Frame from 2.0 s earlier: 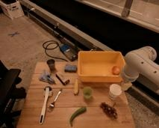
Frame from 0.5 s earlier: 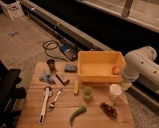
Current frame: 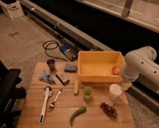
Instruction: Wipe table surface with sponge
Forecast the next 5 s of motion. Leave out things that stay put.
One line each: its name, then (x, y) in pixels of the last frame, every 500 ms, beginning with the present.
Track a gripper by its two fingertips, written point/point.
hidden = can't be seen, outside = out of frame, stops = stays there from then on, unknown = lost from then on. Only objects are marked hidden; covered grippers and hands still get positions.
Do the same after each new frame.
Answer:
robot's right gripper: (124, 91)/(120, 76) (123, 84)/(119, 69) (113, 68)/(108, 53) (93, 63)/(87, 48) (91, 63)/(85, 48) (88, 61)/(83, 47) (79, 60)/(73, 48) (71, 65)/(65, 54) (70, 68)/(64, 57) stops

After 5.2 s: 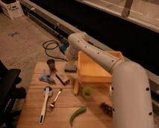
blue-grey sponge: (71, 68) (71, 68) (71, 68) (71, 68) (71, 68) (71, 68) (71, 68) (71, 69) (67, 68) (68, 70) (69, 68)
robot's right gripper: (70, 70)/(65, 59) (69, 71)/(65, 61) (70, 72)/(67, 62) (71, 72)/(68, 63) (73, 72)/(70, 63) (73, 73)/(71, 64) (73, 74)/(71, 65) (71, 72)/(70, 68) (68, 69)/(68, 68) (68, 71)/(68, 70) (70, 68)/(70, 68)

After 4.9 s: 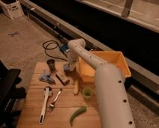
robot's right gripper: (70, 68)/(70, 68) (69, 68)/(69, 67) (69, 70)/(68, 69) (72, 68)/(72, 67) (70, 67)/(70, 66) (69, 69)/(69, 68) (73, 67)/(73, 67) (69, 66)/(69, 65) (68, 69)/(68, 68) (74, 69)/(74, 68) (70, 66)/(70, 65)

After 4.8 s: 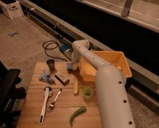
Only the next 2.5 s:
blue-grey sponge: (73, 66) (70, 68) (67, 69) (70, 67) (70, 66) (65, 67)
round orange fruit: (118, 70) (117, 66) (115, 62) (111, 63) stops
robot's right gripper: (73, 67)/(73, 66) (67, 65)/(67, 65) (68, 69)/(68, 69) (71, 68)/(71, 67) (70, 66)/(70, 66) (65, 67)/(65, 66)

